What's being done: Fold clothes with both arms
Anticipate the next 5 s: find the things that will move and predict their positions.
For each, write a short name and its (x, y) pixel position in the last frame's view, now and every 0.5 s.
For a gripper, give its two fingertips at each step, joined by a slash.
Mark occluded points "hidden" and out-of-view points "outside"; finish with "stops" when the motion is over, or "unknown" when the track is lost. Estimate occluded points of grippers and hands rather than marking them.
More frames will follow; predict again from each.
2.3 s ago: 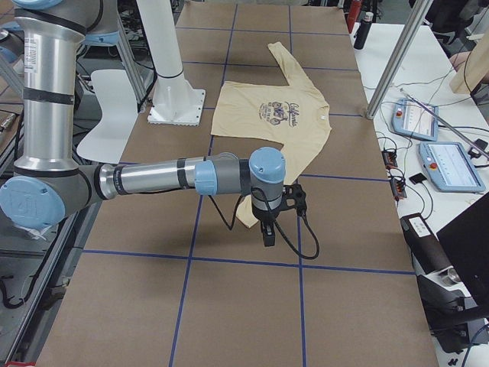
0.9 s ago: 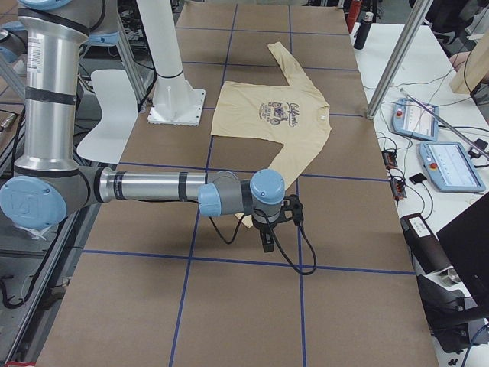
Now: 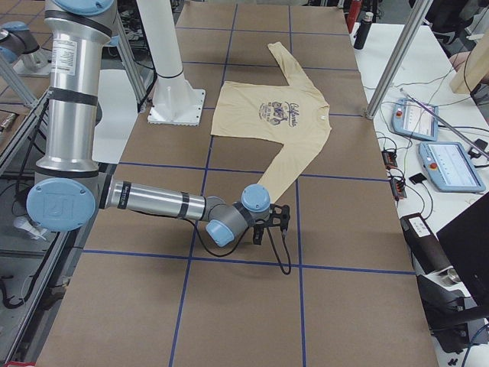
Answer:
pale yellow long-sleeved shirt: (279, 122) (279, 122) (279, 122) (279, 122) (279, 122) (279, 122) (279, 120) (280, 117) (280, 115) (279, 112) (279, 110)
robot's right gripper: (262, 217)/(260, 239) (258, 218)/(254, 237) (253, 219)/(248, 238) (252, 215)/(247, 234) (251, 216)/(246, 231) (249, 224)/(248, 225) (253, 201)/(253, 202) (277, 150)/(277, 150) (300, 95)/(300, 96) (301, 75)/(301, 75) (300, 69)/(300, 69)

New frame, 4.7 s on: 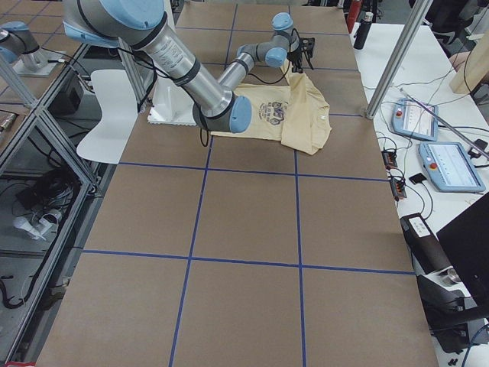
robot's left gripper: outside outside outside outside outside (276, 5)/(272, 10) (280, 26)/(277, 30) (283, 35)/(278, 39) (281, 38)/(278, 41) stops
robot's right gripper: (301, 72)/(301, 73) (297, 67)/(297, 67) (297, 65)/(297, 65) (301, 62)/(301, 63) (303, 54)/(301, 64) (303, 52)/(299, 68) (298, 65)/(293, 81) (294, 75)/(289, 91) (293, 79)/(288, 95) stops

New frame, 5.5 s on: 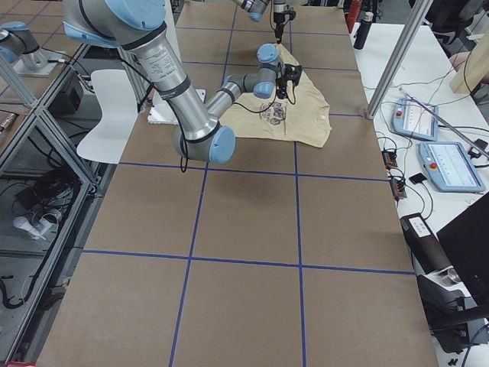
robot's left gripper: (280, 43)/(278, 44) (279, 43)/(279, 43) (283, 40)/(283, 40) (289, 48)/(289, 48) (293, 73)/(293, 73) (310, 94)/(310, 94) (313, 109)/(314, 109) (308, 119)/(308, 119) (307, 119)/(312, 118) (294, 106)/(300, 105) (279, 78)/(280, 78)
robot's right gripper: (291, 81)/(286, 97) (290, 82)/(285, 99) (285, 97)/(282, 114) (286, 129)/(285, 147) (285, 156)/(285, 174) (283, 166)/(283, 185) (278, 173)/(279, 192) (274, 178)/(275, 198) (274, 178)/(274, 198) (271, 158)/(267, 178) (252, 133)/(242, 148)

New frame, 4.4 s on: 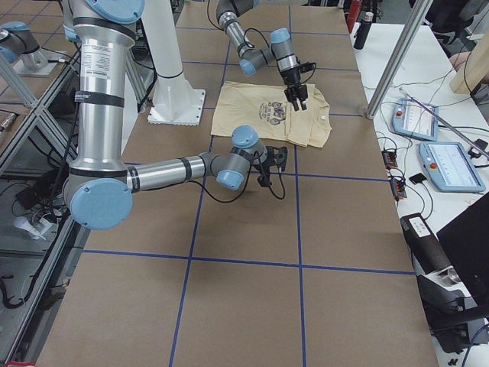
robot's left gripper: (298, 111)/(304, 110) (280, 81)/(282, 82) (276, 62)/(274, 63) (275, 57)/(273, 59) stops
robot's right gripper: (273, 164)/(270, 183) (257, 137)/(247, 153) (231, 120)/(219, 132) (217, 125)/(206, 134) (216, 129)/(205, 137) (218, 128)/(208, 136) (219, 126)/(209, 134) (219, 128)/(209, 136) (218, 130)/(210, 136) (215, 133)/(214, 133) (213, 134)/(213, 134)

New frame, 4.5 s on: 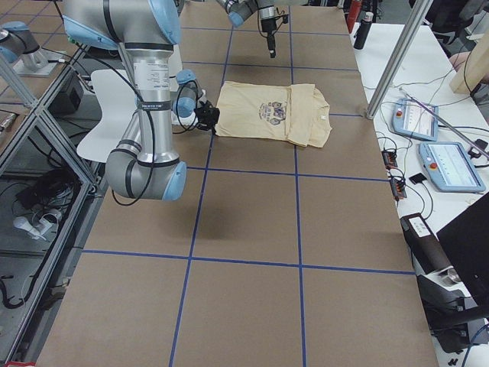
pale yellow long-sleeved shirt: (274, 114) (274, 115) (273, 115) (273, 115) (273, 115) (273, 115) (273, 115) (273, 115) (272, 115) (269, 113) (262, 111)
robot's left gripper: (274, 56)/(273, 58) (272, 57)/(273, 58) (252, 68)/(254, 71) (231, 77)/(232, 82) (224, 81)/(226, 86) (224, 83)/(225, 88) (224, 85)/(225, 89) (224, 87)/(224, 88) (222, 87)/(222, 87) (218, 80)/(218, 80) (212, 70)/(212, 70)
robot's right gripper: (215, 132)/(214, 133) (212, 134)/(212, 135) (210, 137)/(210, 137) (210, 136)/(210, 136) (210, 136)/(210, 136) (210, 136)/(210, 136) (210, 136)/(210, 136) (210, 136)/(210, 136) (210, 136)/(209, 136) (208, 130)/(207, 130) (201, 124)/(201, 124)

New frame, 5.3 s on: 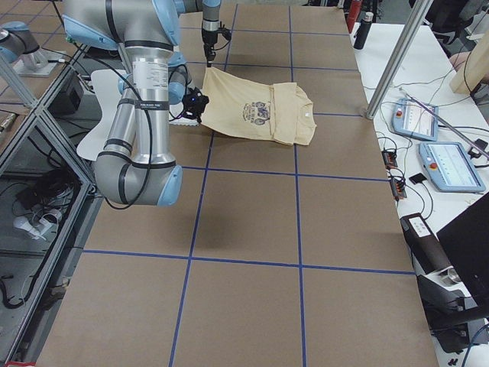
pale yellow long-sleeved shirt: (259, 110) (265, 111) (271, 112) (276, 113) (280, 113) (284, 113) stops
robot's left gripper: (209, 68)/(209, 68) (221, 68)/(221, 68) (250, 71)/(250, 71) (269, 65)/(269, 65) (283, 70)/(284, 70) (298, 77)/(298, 77) (303, 76)/(303, 76) (304, 77)/(304, 77) (304, 76)/(306, 78) (303, 64)/(308, 68) (298, 58)/(303, 59)
robot's right gripper: (200, 122)/(200, 122) (216, 121)/(215, 121) (250, 118)/(250, 118) (279, 124)/(278, 124) (298, 129)/(297, 129) (305, 139)/(305, 139) (309, 139)/(309, 139) (310, 140)/(310, 140) (316, 129)/(306, 137) (311, 118)/(297, 130) (284, 121)/(271, 133)

